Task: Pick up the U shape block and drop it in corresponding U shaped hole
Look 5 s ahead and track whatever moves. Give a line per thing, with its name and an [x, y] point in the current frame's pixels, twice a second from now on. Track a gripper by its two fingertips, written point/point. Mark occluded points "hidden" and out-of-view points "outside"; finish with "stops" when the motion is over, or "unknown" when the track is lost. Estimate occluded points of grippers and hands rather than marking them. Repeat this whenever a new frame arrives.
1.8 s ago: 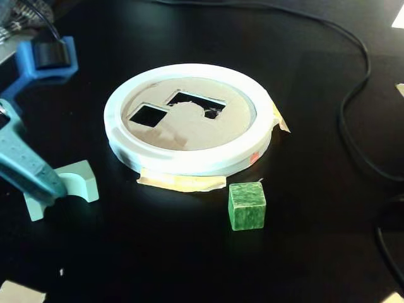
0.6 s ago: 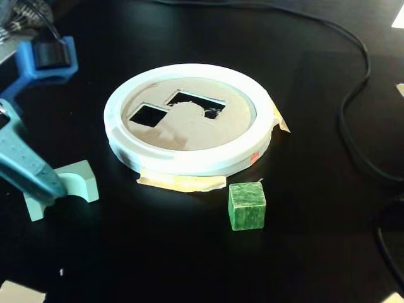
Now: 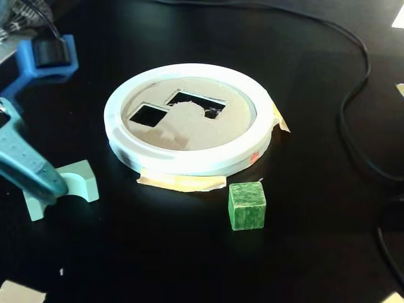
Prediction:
light green U-shaped block: [60, 187] [60, 187] [60, 187] [60, 187] [60, 187] [60, 187] [58, 181] [58, 171] [60, 166] [71, 124] [123, 86]
gripper: [61, 210]/[77, 205] [44, 168]/[60, 165] [34, 118]/[44, 147] [58, 127]/[71, 159] [41, 160]/[50, 195] [59, 159]/[66, 182] [62, 167]/[66, 182] [61, 166]/[62, 169] [60, 165]/[60, 166] [69, 128]/[70, 128] [128, 90]/[128, 90]

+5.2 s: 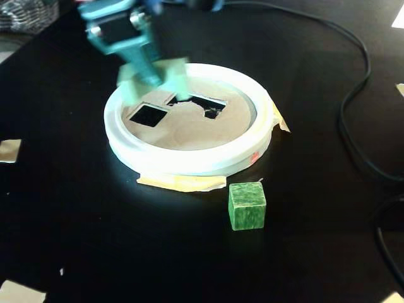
light green U-shaped block: [153, 80] [194, 84] [200, 88] [197, 91] [194, 95] stops
gripper: [161, 76]/[161, 77] [196, 76]/[196, 76] [206, 90]/[206, 91] [184, 99]/[183, 100] [196, 94]/[196, 95] [199, 93]/[199, 93] [200, 95]/[190, 117] [182, 65]/[172, 91] [148, 51]/[145, 75] [143, 86]/[142, 108] [145, 99]/[144, 121]

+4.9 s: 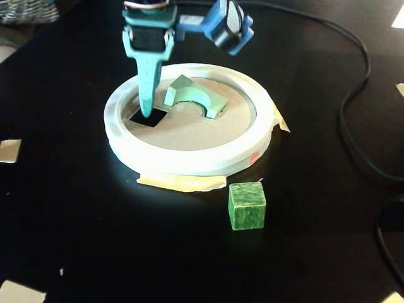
gripper: [145, 95]/[144, 117] [164, 105]/[164, 130] [172, 110]/[173, 135] [157, 102]/[157, 127] [159, 79]/[159, 104] [163, 79]/[163, 104] [175, 87]/[176, 113] [158, 74]/[164, 98] [170, 43]/[202, 57] [152, 54]/[188, 51] [3, 88]/[7, 87]

